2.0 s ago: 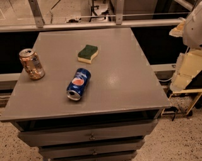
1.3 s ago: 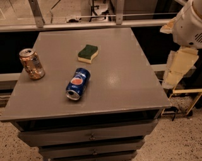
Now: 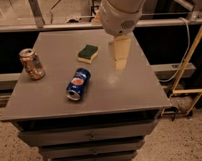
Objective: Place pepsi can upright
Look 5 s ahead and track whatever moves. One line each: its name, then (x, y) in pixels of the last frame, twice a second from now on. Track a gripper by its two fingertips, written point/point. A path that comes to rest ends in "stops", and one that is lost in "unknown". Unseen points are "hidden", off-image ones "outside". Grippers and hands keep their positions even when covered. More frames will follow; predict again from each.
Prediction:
blue Pepsi can: (78, 84) (80, 84) (80, 84) (79, 84) (79, 84) (79, 84) (77, 83) (76, 82) (78, 79) (78, 75) (78, 74)
robot gripper: (92, 23)/(119, 70) (84, 26)/(115, 69) (70, 42)/(107, 73) (61, 57)/(104, 82) (53, 73)/(101, 91) (50, 86)/(94, 98) (59, 94)/(82, 99) (60, 93)/(80, 96) (61, 91)/(80, 94) (60, 84)/(80, 90) (60, 83)/(80, 88)

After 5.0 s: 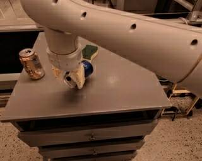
blue Pepsi can: (78, 74) (80, 78) (81, 83) (80, 82) (81, 78) (83, 68) (85, 54) (88, 53) (92, 52) (97, 52) (103, 54)
robot gripper: (60, 83)/(80, 88) (53, 85)/(88, 94) (47, 86)/(97, 99) (59, 88)/(89, 98) (66, 82)/(85, 91) (69, 72)/(84, 80) (70, 56)/(84, 65) (75, 50)/(84, 61) (81, 43)/(84, 57) (87, 39)/(87, 55) (96, 40)/(94, 55)

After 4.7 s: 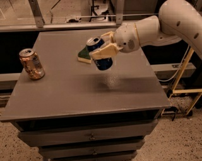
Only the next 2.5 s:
blue Pepsi can: (100, 53) (105, 54) (109, 57) (113, 61) (115, 62) (116, 62)
robot gripper: (91, 40)/(90, 55) (99, 40)/(96, 55) (105, 44)/(102, 59) (109, 48)/(107, 64) (114, 43)/(116, 73) (122, 39)/(123, 71)

